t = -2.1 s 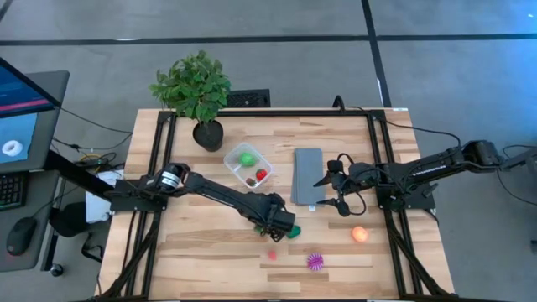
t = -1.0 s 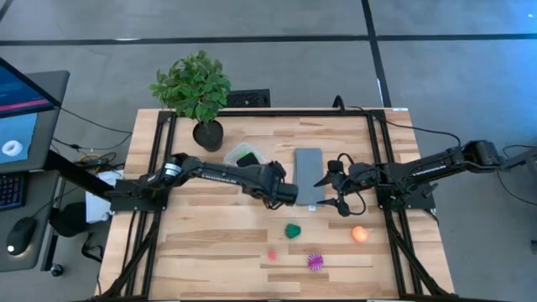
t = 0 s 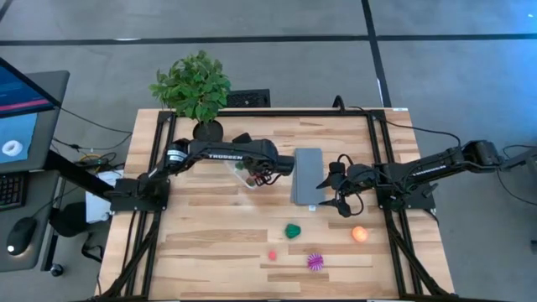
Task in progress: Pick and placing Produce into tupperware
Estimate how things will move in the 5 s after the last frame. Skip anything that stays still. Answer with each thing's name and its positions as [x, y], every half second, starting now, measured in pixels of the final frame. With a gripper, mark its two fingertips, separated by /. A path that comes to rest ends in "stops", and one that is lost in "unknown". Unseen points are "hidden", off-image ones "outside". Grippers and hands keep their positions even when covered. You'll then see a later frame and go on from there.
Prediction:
robot's left gripper: [245, 154]/[249, 162] [244, 154]/[248, 161] [244, 151]/[250, 161] [245, 148]/[251, 159] [259, 158]/[267, 169] [265, 200]/[271, 212] [256, 206]/[262, 218] [242, 196]/[243, 209] [238, 183]/[242, 195] [243, 200]/[243, 213] [242, 195]/[243, 207]
robot's right gripper: [320, 204]/[317, 188] [320, 204]/[317, 188] [320, 204]/[317, 188] [320, 204]/[317, 188] [319, 204]/[317, 188] [318, 203]/[316, 187] [317, 203]/[315, 187] [315, 202]/[313, 185] [315, 206]/[311, 189] [323, 212]/[322, 196] [349, 223]/[352, 206]

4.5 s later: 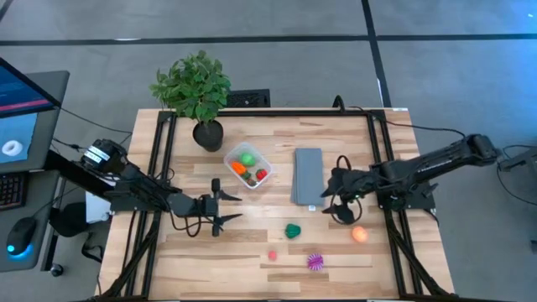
toy peach: [359, 234] [359, 234] [359, 234] [359, 234] [359, 234] [359, 234] [359, 234] [359, 234] [359, 234] [358, 234] [349, 226]
robot's right gripper: [323, 212]/[322, 196] [349, 223]/[352, 206] [359, 233]/[364, 216] [361, 234]/[369, 220] [356, 234]/[364, 219] [357, 236]/[365, 222] [357, 238]/[365, 224] [357, 238]/[364, 224] [357, 238]/[364, 225] [356, 239]/[362, 227] [346, 234]/[350, 221]

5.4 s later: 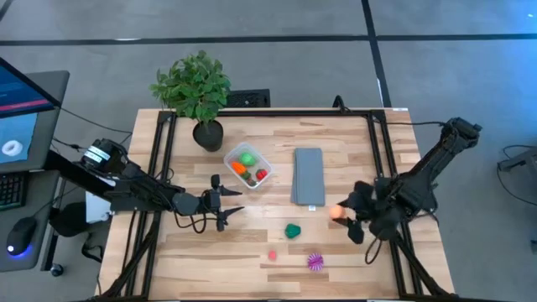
toy peach: [337, 212] [310, 185] [293, 172] [276, 159] [256, 159] [248, 164] [249, 169] [253, 175] stops
robot's left gripper: [243, 194]/[244, 207] [233, 191]/[237, 203] [215, 195]/[219, 208] [213, 194]/[217, 207] [213, 195]/[217, 207] [213, 195]/[217, 208] [213, 195]/[217, 208] [213, 195]/[217, 208] [213, 195]/[217, 208] [213, 195]/[217, 208] [226, 206]/[225, 220]
robot's right gripper: [333, 219]/[336, 204] [308, 193]/[311, 177] [290, 178]/[291, 163] [273, 167]/[274, 153] [255, 168]/[254, 155] [247, 171]/[246, 158] [250, 176]/[248, 163] [249, 177]/[247, 163] [249, 179]/[246, 163] [263, 192]/[258, 176] [282, 212]/[276, 195]

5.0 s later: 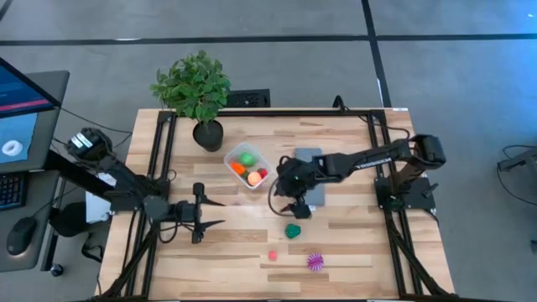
robot's right gripper: [282, 212]/[276, 195] [293, 223]/[289, 205] [296, 233]/[295, 215] [295, 233]/[296, 215] [294, 233]/[294, 215] [294, 238]/[293, 220] stops

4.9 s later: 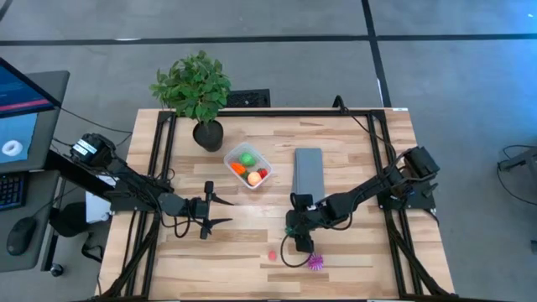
dark green toy pepper: [293, 231] [293, 231] [293, 231] [294, 231] [294, 230] [294, 227] [294, 223] [294, 215] [293, 208] [292, 198] [285, 184]
robot's right gripper: [291, 237]/[291, 219] [292, 239]/[292, 222] [292, 238]/[292, 222] [292, 237]/[292, 222] [292, 237]/[292, 222] [294, 236]/[293, 220] [292, 231]/[291, 216] [291, 223]/[290, 206] [291, 212]/[291, 195] [289, 207]/[289, 190] [282, 192]/[284, 175]

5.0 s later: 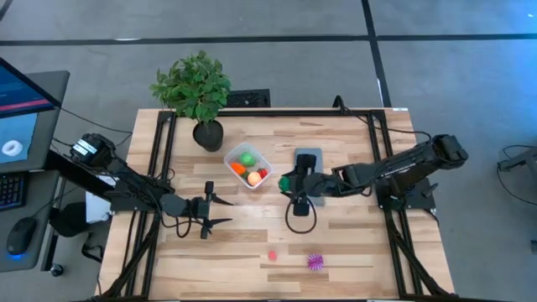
dark green toy pepper: [285, 184] [279, 171] [272, 159] [261, 157] [250, 158] [247, 162] [249, 165] [249, 167] [249, 167] [247, 169] [246, 170]
robot's right gripper: [282, 192]/[284, 175] [275, 179]/[276, 163] [267, 168]/[269, 152] [257, 165]/[259, 150] [243, 166]/[244, 152] [243, 169]/[244, 155] [245, 175]/[246, 161] [245, 176]/[246, 163] stops

